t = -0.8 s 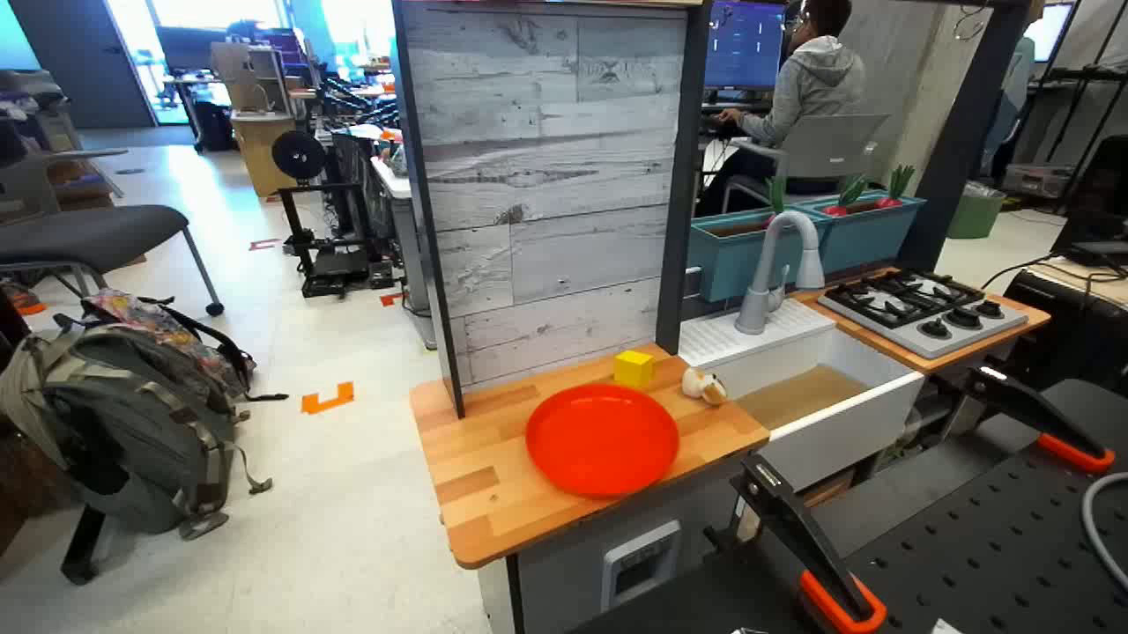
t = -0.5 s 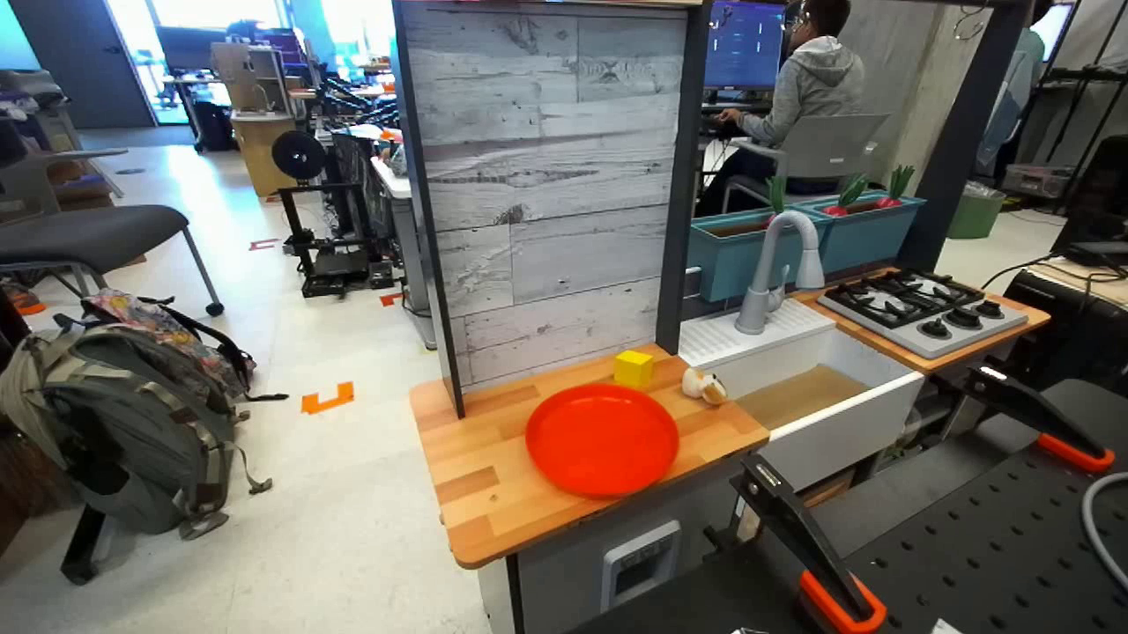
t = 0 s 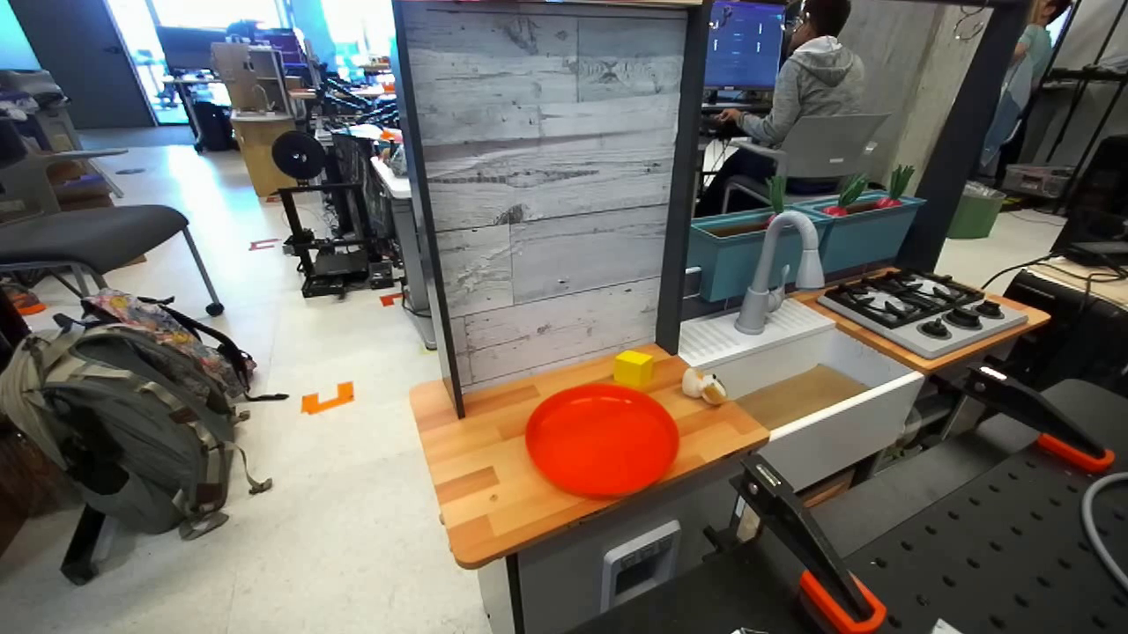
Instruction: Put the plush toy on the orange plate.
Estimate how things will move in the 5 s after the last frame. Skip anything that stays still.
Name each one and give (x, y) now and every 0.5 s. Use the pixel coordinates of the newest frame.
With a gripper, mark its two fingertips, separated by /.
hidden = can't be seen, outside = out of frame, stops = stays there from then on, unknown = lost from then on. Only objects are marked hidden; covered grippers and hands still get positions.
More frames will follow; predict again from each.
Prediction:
white and brown plush toy: (703, 386) (703, 386) (703, 386) (703, 386) (703, 386) (704, 385) (705, 385) (706, 384) (703, 383) (682, 383) (639, 387)
black robot gripper: outside (728, 18)/(804, 9) (729, 154)/(809, 150) (723, 261)/(803, 260) (716, 306)/(790, 304) (711, 334)/(777, 329) (704, 354)/(754, 351) (697, 374)/(732, 374) (690, 382)/(715, 382) (669, 381)/(692, 381) (626, 388)/(648, 385)

